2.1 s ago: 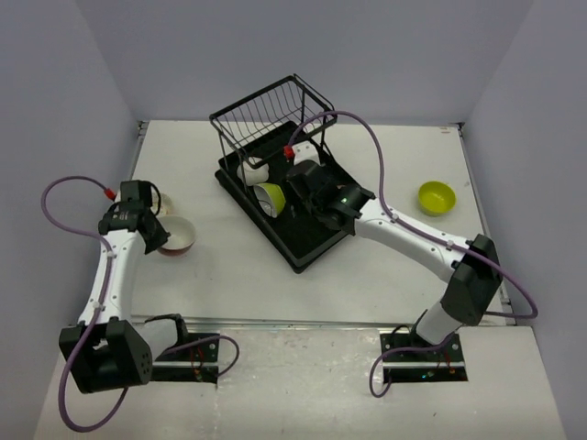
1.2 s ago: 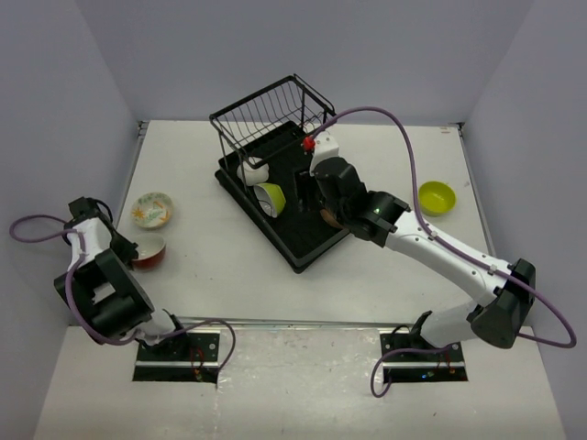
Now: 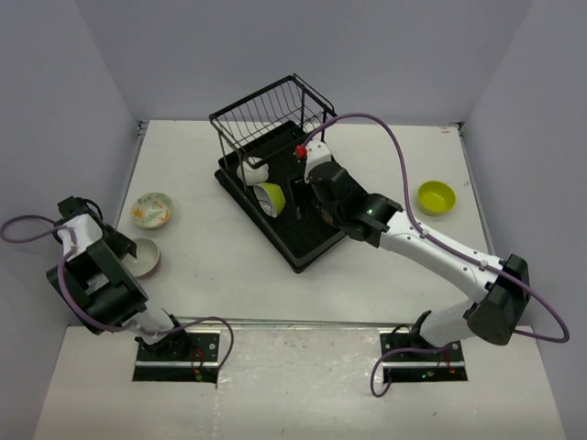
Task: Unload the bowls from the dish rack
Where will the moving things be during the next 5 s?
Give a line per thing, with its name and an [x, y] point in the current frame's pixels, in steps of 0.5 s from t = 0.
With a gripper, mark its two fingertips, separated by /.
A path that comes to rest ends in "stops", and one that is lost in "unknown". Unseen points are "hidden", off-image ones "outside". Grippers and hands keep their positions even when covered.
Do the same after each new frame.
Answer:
green and white square bowl: [270, 200] [270, 200] [270, 200] [270, 200] [270, 200] [270, 200] [271, 199] [277, 192] [298, 184] [339, 176] [375, 157]
robot's left gripper: [120, 274]/[133, 258] [104, 249]/[118, 231] [121, 217]/[135, 201] [134, 210]/[148, 196] [138, 205]/[151, 192] [139, 197]/[153, 185] [149, 201]/[162, 189] [151, 204]/[165, 192] [149, 206]/[163, 193] [145, 211]/[160, 198] [152, 216]/[167, 204]
robot's right gripper: [295, 199]/[315, 190] [296, 200]/[315, 191] [268, 218]/[284, 208] [267, 210]/[282, 203] [269, 200]/[277, 198] [276, 192]/[277, 192] [270, 189]/[270, 189] [281, 184]/[281, 184] [298, 177]/[299, 177] [372, 172]/[372, 172] [405, 158]/[406, 158]

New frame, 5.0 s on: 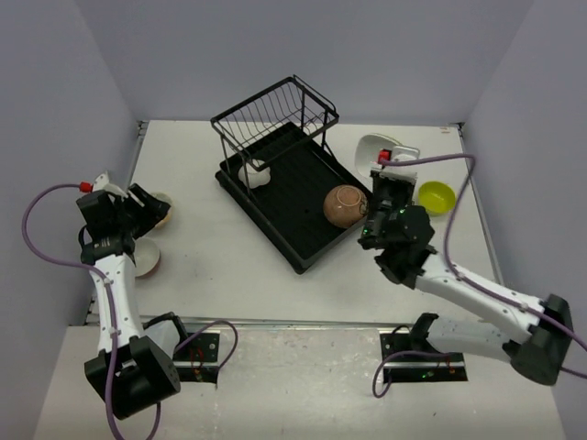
green and white square bowl: [377, 156] [381, 179] [413, 197] [445, 223] [447, 229] [451, 225] stops
robot's left gripper: [152, 217]/[168, 205] [156, 220]/[172, 208] [148, 216]/[164, 203] [155, 213]/[171, 202] [153, 197]/[169, 186] [164, 201]/[180, 191] [168, 187]/[183, 177] [202, 130]/[202, 130] [240, 151]/[240, 151] [249, 154]/[249, 154] [246, 163]/[246, 163]
robot's right gripper: [405, 156]/[406, 156] [404, 181]/[404, 181] [432, 204]/[432, 204] [461, 237]/[461, 237] [464, 240]/[464, 240] [461, 237]/[467, 243] [451, 195]/[462, 207] [401, 187]/[401, 187] [376, 199]/[376, 199] [370, 201]/[370, 201] [370, 201]/[370, 201]

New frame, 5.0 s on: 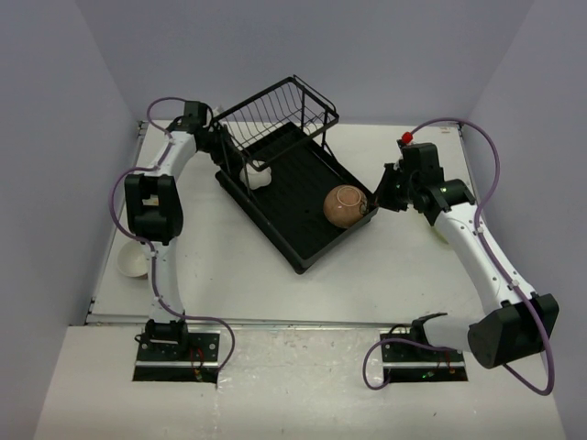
small white scalloped bowl: [256, 174] [264, 184] stops
robot's left gripper: [246, 162]/[246, 162] [254, 170]/[254, 170] [254, 172]/[254, 172] [255, 173]/[255, 173] stops
robot's right gripper: [370, 200]/[370, 200] [350, 203]/[351, 203] [295, 190]/[311, 199] [267, 196]/[283, 212] [272, 201]/[284, 213] [271, 195]/[285, 207] [269, 182]/[283, 193] [267, 179]/[284, 192] [270, 178]/[287, 192] [268, 179]/[284, 193] [265, 199]/[280, 213]

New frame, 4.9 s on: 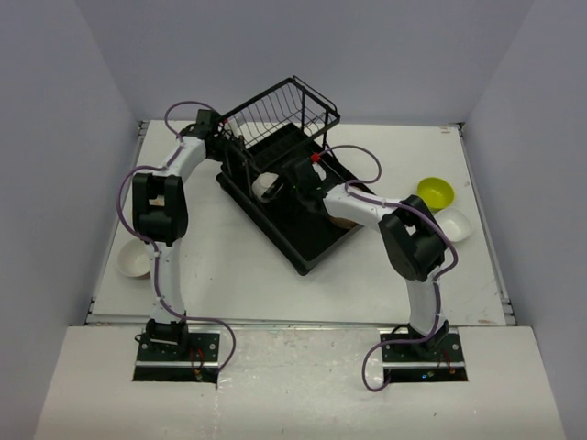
robot's right gripper: [266, 196]/[281, 210] [267, 198]/[282, 212] [282, 191]/[298, 205] [277, 193]/[293, 206] [275, 193]/[290, 205] [277, 186]/[294, 199] [274, 180]/[292, 194] [275, 184]/[291, 198] [275, 183]/[290, 196] [273, 181]/[286, 194] [274, 179]/[284, 189]

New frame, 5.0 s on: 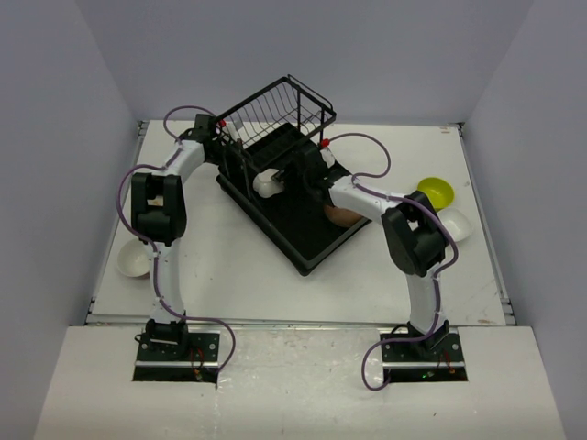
small white scalloped bowl: [269, 183] [268, 183] [266, 182] [262, 180] [260, 179] [260, 186] [275, 192] [298, 188] [337, 185] [407, 203] [470, 223]
robot's left gripper: [258, 178]/[258, 178] [257, 178]/[257, 178] [257, 178]/[257, 178] [258, 178]/[258, 178] [258, 178]/[258, 178] [258, 179]/[258, 179] [262, 175]/[262, 175] [253, 161]/[254, 160] [236, 156]/[238, 154] [207, 148]/[210, 145] [202, 166]/[206, 164]
robot's right gripper: [274, 179]/[284, 189] [274, 178]/[284, 187] [271, 178]/[281, 187] [253, 177]/[263, 186] [256, 178]/[263, 185] [255, 174]/[256, 175] [264, 180]/[264, 181] [293, 172]/[294, 173] [333, 159]/[335, 160] [419, 177]/[421, 178] [460, 208]/[462, 209]

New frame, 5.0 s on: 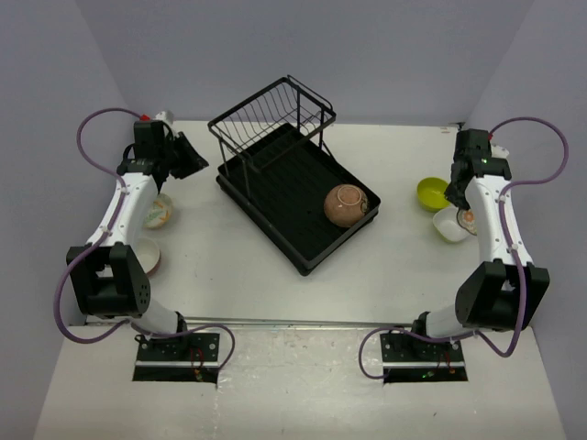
small white scalloped bowl: [471, 220] [459, 254] [452, 257] [448, 258] stops
brown ceramic bowl: [346, 206] [346, 206] [346, 206] [346, 206] [346, 206] [346, 206] [346, 206] [332, 203] [314, 210] stops
robot's left gripper: [202, 165]/[206, 163] [197, 164]/[202, 161] [197, 165]/[202, 162] [194, 168]/[199, 165] [197, 179]/[203, 176] [203, 190]/[207, 189] [226, 198]/[226, 198] [241, 205]/[246, 203] [260, 213]/[264, 211] [266, 209]/[270, 207] [278, 203]/[282, 201]
robot's right gripper: [461, 206]/[463, 207] [445, 251]/[446, 252] [436, 254]/[438, 254] [431, 250]/[440, 254] [417, 208]/[438, 217] [369, 173]/[384, 178] [355, 189]/[367, 192] [344, 194]/[352, 196] [325, 202]/[333, 203] [314, 207]/[336, 210] [310, 205]/[336, 210]

